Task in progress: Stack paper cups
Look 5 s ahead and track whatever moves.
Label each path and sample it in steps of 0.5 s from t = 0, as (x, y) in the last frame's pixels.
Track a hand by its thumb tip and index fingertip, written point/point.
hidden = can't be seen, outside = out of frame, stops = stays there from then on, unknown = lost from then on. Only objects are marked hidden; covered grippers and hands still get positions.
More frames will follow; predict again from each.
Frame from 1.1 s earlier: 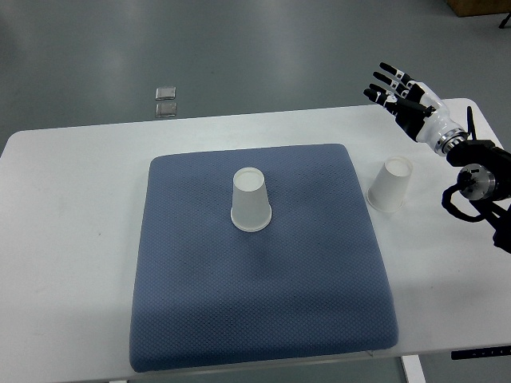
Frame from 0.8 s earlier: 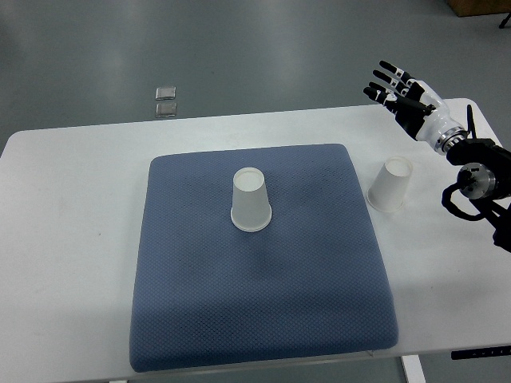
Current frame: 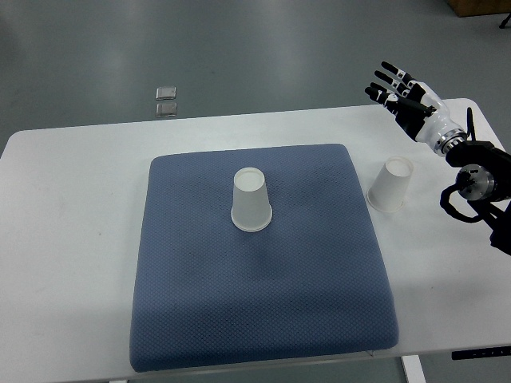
white paper cup: (390, 185) (390, 185) (390, 185) (390, 185) (390, 185) (390, 185) (390, 185) (389, 182) (385, 172) (325, 135) (274, 142)
white and black robot hand: (366, 91)/(382, 64) (371, 83)/(388, 55) (373, 82)/(388, 50) (365, 105)/(372, 55) (374, 165)/(345, 115) (393, 187)/(356, 146) (405, 189)/(368, 155) (404, 184)/(373, 157) (397, 172)/(374, 153) (342, 134)/(314, 114) (294, 139)/(261, 121)

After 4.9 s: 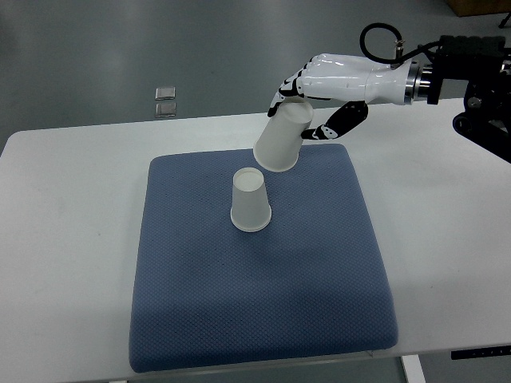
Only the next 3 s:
white paper cup: (282, 137) (249, 157) (249, 160) (248, 163) (250, 190) (251, 197) (251, 197)
white and black robot hand: (302, 135)/(269, 116) (269, 155)/(234, 138) (267, 158)/(233, 141) (266, 163)/(232, 146) (281, 160)/(231, 117) (313, 108)/(298, 51) (339, 80)/(354, 45)

